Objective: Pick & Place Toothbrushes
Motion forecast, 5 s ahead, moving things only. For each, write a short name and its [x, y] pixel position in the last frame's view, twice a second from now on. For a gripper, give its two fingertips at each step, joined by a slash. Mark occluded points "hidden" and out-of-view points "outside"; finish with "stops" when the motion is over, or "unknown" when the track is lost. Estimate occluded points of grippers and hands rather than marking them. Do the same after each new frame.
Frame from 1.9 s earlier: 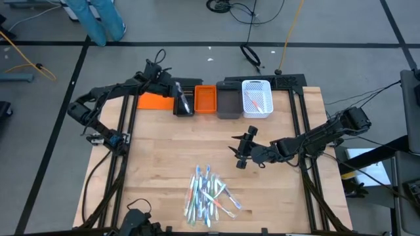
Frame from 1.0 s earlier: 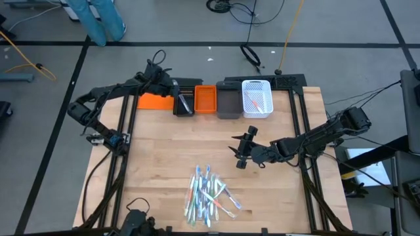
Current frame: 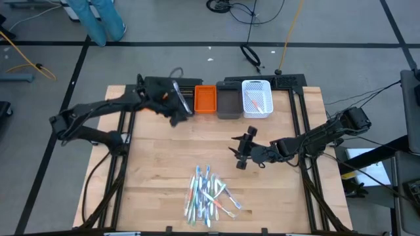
wrapped orange toothbrush: [217, 204] [217, 204] [217, 204] [217, 204] [217, 204] [217, 204] [218, 204] [218, 201] [217, 192] [213, 180] [209, 174]
robot's left gripper: [184, 115]/[187, 120] [189, 140]/[190, 150] [190, 162]/[190, 174] [193, 171]/[193, 183] [194, 171]/[193, 183] [193, 171]/[193, 183] [194, 171]/[193, 183] [194, 171]/[193, 183] [197, 170]/[196, 182] [198, 163]/[198, 176] [203, 162]/[204, 174]
robot's right gripper: [229, 147]/[231, 139] [228, 154]/[229, 146] [228, 170]/[227, 161] [228, 192]/[226, 183] [223, 210]/[221, 201] [223, 214]/[221, 205] [223, 210]/[223, 207] [223, 208]/[223, 208] [221, 192]/[221, 192] [215, 181]/[215, 181] [212, 174]/[212, 174]

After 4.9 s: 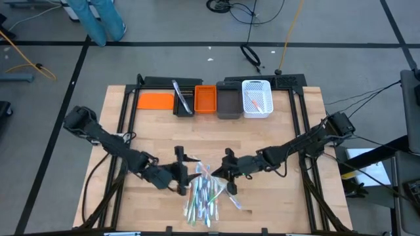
robot's left gripper: [201, 162]/[202, 174] [208, 164]/[207, 174] [208, 159]/[207, 168] [207, 165]/[207, 165] [207, 166]/[207, 166] [207, 167]/[207, 167] [207, 167]/[207, 167] [206, 167]/[206, 167] [208, 156]/[208, 157] [210, 138]/[210, 138] [231, 138]/[231, 139]
robot's right gripper: [212, 174]/[212, 174] [212, 174]/[212, 174] [213, 173]/[213, 173] [213, 173]/[213, 173] [213, 173]/[213, 173] [213, 177]/[212, 169] [214, 175]/[213, 165] [224, 170]/[222, 161] [237, 163]/[236, 155] [246, 161]/[245, 154] [247, 155]/[246, 147]

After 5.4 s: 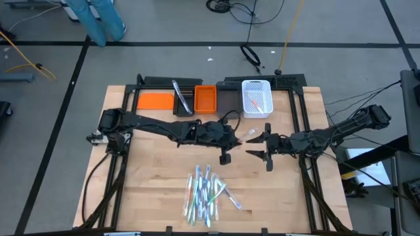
wrapped orange toothbrush: [239, 140] [241, 142] [243, 141] [243, 141] [250, 128] [256, 112] [260, 99] [262, 93] [261, 92] [259, 94] [258, 97]
robot's left gripper: [242, 142]/[242, 143] [245, 144]/[245, 145] [246, 143]/[246, 144] [245, 143]/[245, 145] [237, 135]/[238, 144] [230, 135]/[232, 144] stops
robot's right gripper: [246, 150]/[246, 142] [246, 143]/[247, 135] [242, 142]/[243, 136] [240, 140]/[240, 139] [245, 131]/[245, 130] [251, 112]/[251, 112] [259, 98]/[259, 98] [262, 94]/[262, 94] [262, 92]/[262, 92] [260, 95]/[261, 95] [258, 96]/[260, 94]

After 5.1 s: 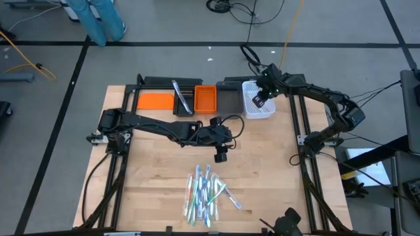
robot's left gripper: [231, 134]/[233, 144] [230, 135]/[232, 145] [227, 151]/[226, 162] [217, 163]/[217, 173] [205, 173]/[206, 183] [200, 183]/[201, 194] stops
robot's right gripper: [258, 96]/[260, 93] [256, 94]/[259, 91] [249, 101]/[253, 96] [241, 119]/[243, 114] [239, 146]/[240, 140] [239, 181]/[237, 175] [234, 195]/[233, 189] [228, 193]/[227, 187] [226, 189]/[226, 183] [226, 189]/[225, 183] [223, 188]/[223, 185]

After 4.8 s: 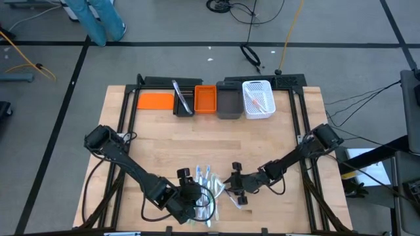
wrapped green toothbrush: [213, 197] [211, 195] [213, 194] [217, 191] [219, 187] [220, 186] [221, 185] [223, 181] [225, 174] [236, 171] [244, 168]
bunch of wrapped toothbrushes: [201, 196] [199, 190] stops
robot's left gripper: [200, 184]/[201, 195] [200, 184]/[201, 195] [201, 185]/[202, 196] [207, 184]/[209, 195] [208, 188]/[210, 198] [209, 191]/[210, 193] [211, 188]/[211, 188] [211, 186]/[211, 186] [215, 180]/[215, 180] [226, 177]/[226, 177] [235, 170]/[235, 170]
robot's right gripper: [224, 189]/[223, 184] [223, 187]/[223, 187] [227, 186]/[227, 186] [233, 180]/[233, 180] [234, 176]/[234, 176] [236, 174]/[236, 174] [237, 174]/[237, 173] [245, 175]/[243, 167] stops

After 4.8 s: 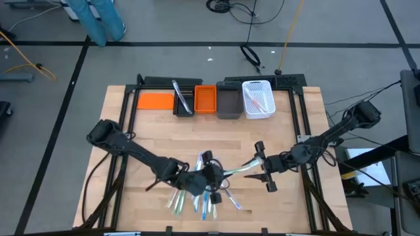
wrapped green toothbrush: [242, 169] [246, 165] [251, 159] [250, 152] [248, 145] [247, 127] [243, 111] [237, 98] [232, 92] [229, 94] [229, 94]
robot's left gripper: [233, 173]/[233, 173] [237, 170]/[237, 170] [242, 165]/[242, 165] [238, 161]/[239, 164] [230, 149]/[232, 161] [214, 148]/[217, 161] [215, 150]/[217, 163] [215, 147]/[218, 160] stops
robot's right gripper: [244, 176]/[241, 166] [243, 170]/[241, 160] [242, 165]/[242, 161] [241, 161]/[241, 160] [240, 150]/[240, 150] [240, 128]/[241, 127] [239, 108]/[239, 107] [233, 96]/[233, 96] [229, 91]/[229, 90] [226, 93]/[226, 93] [225, 94]/[226, 93]

